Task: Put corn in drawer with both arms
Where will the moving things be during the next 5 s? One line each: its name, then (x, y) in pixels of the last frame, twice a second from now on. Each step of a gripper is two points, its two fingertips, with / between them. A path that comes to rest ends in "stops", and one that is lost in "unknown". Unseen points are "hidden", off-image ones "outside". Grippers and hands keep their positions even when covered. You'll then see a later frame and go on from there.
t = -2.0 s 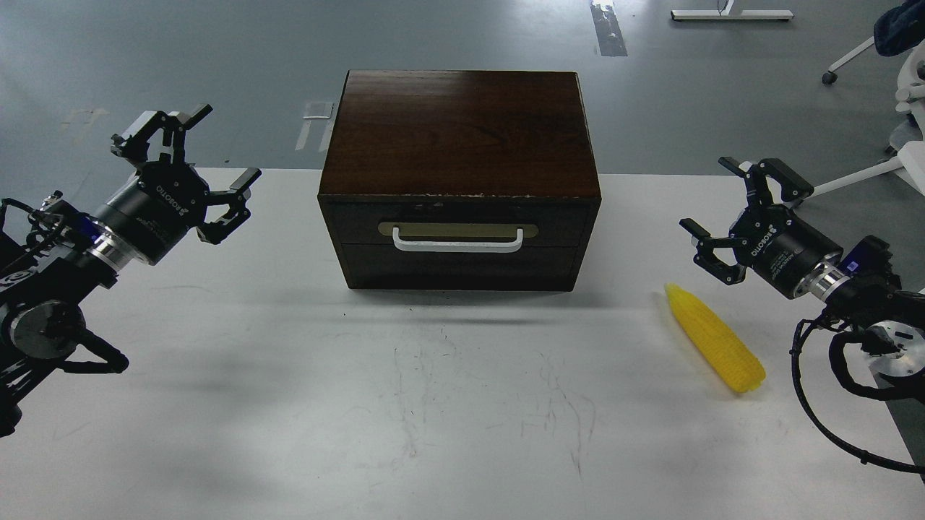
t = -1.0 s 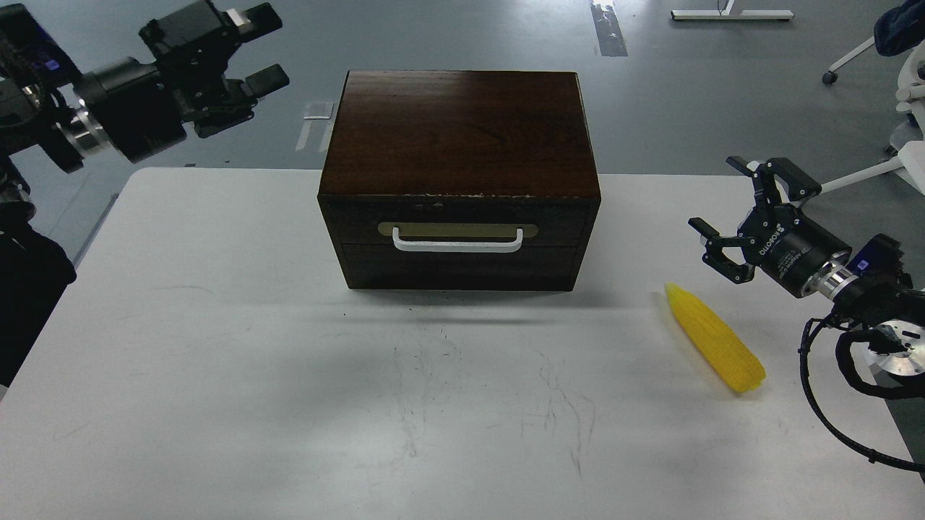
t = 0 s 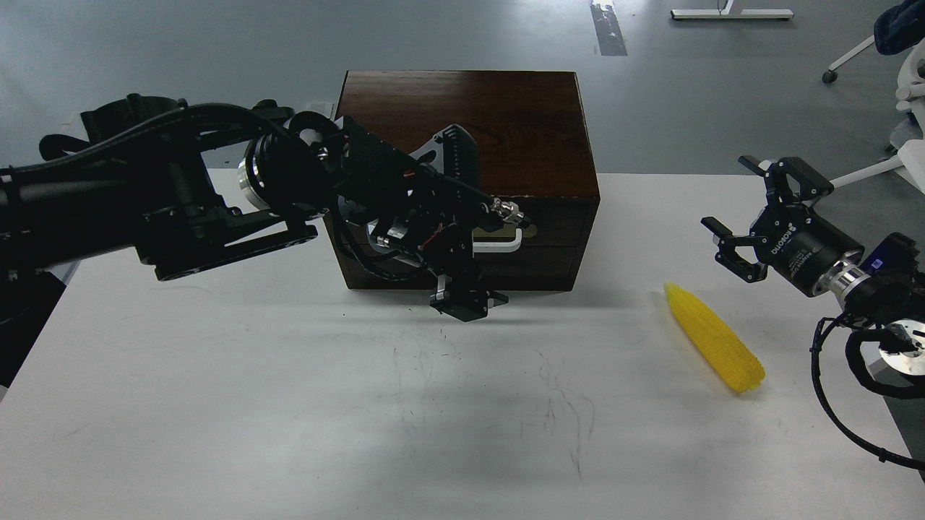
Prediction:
dark wooden drawer with white handle: (458, 224) (458, 224) (458, 224) (458, 224) (458, 227) (458, 242) (459, 261) stops
robot's left gripper: (501, 298)/(495, 230) (476, 299)/(470, 235) (473, 295)/(465, 232) (470, 302)/(463, 240) (467, 308)/(460, 246) (465, 347)/(465, 281) (463, 394)/(470, 322) (459, 381)/(464, 311) (455, 388)/(463, 318) (478, 390)/(491, 318) (499, 368)/(513, 293)

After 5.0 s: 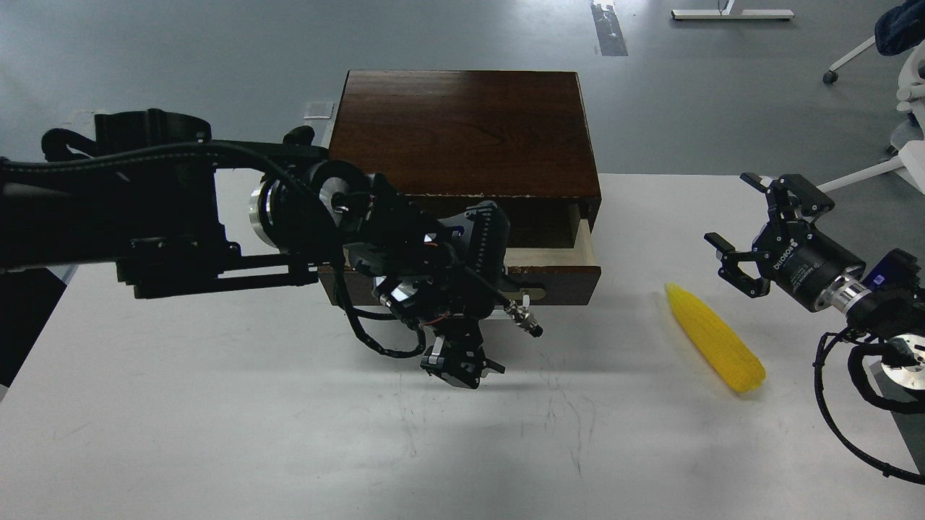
yellow corn cob: (715, 339) (715, 339) (715, 339) (715, 339) (715, 339) (715, 339) (717, 336) (676, 151) (509, 159) (439, 200) (444, 218)
robot's left gripper: (501, 366)/(515, 291) (512, 226)/(479, 189) (250, 18)/(283, 93) (213, 84)/(255, 147) (226, 82)/(268, 145) (232, 82)/(274, 145) (232, 81)/(274, 145) (226, 72)/(271, 136) (216, 59)/(263, 124) (208, 56)/(256, 122) (207, 54)/(255, 121)
robot's right gripper: (749, 177)/(713, 232) (750, 178)/(714, 232) (740, 183)/(708, 237) (722, 199)/(728, 245) (716, 303)/(758, 303) (707, 339)/(742, 333) (721, 345)/(723, 345) (697, 168)/(700, 167) (516, 167)/(519, 163) (470, 210)/(471, 204) (473, 243)/(477, 213)

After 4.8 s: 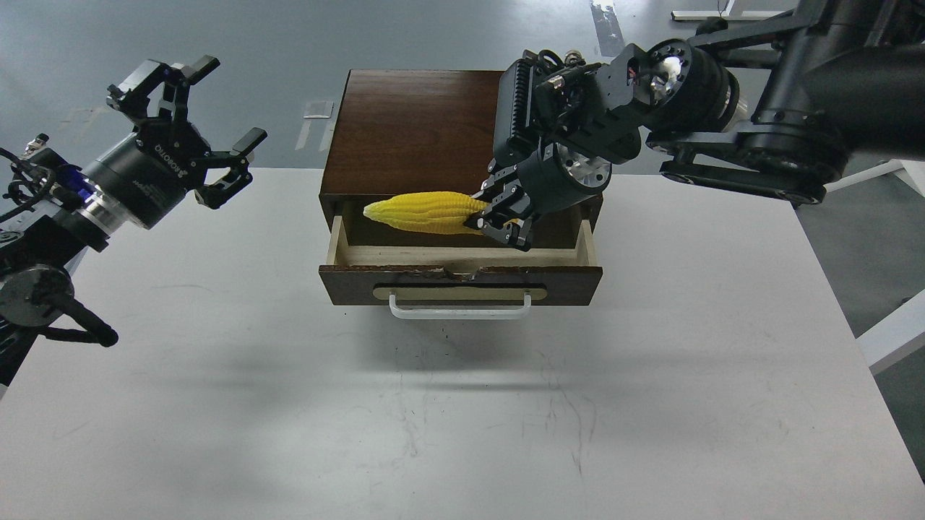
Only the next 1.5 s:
yellow corn cob: (439, 214) (452, 225) (465, 236) (474, 244)
robot's right gripper: (472, 229)/(475, 209) (473, 247)/(478, 209) (467, 239)/(478, 185) (451, 59)/(496, 62)

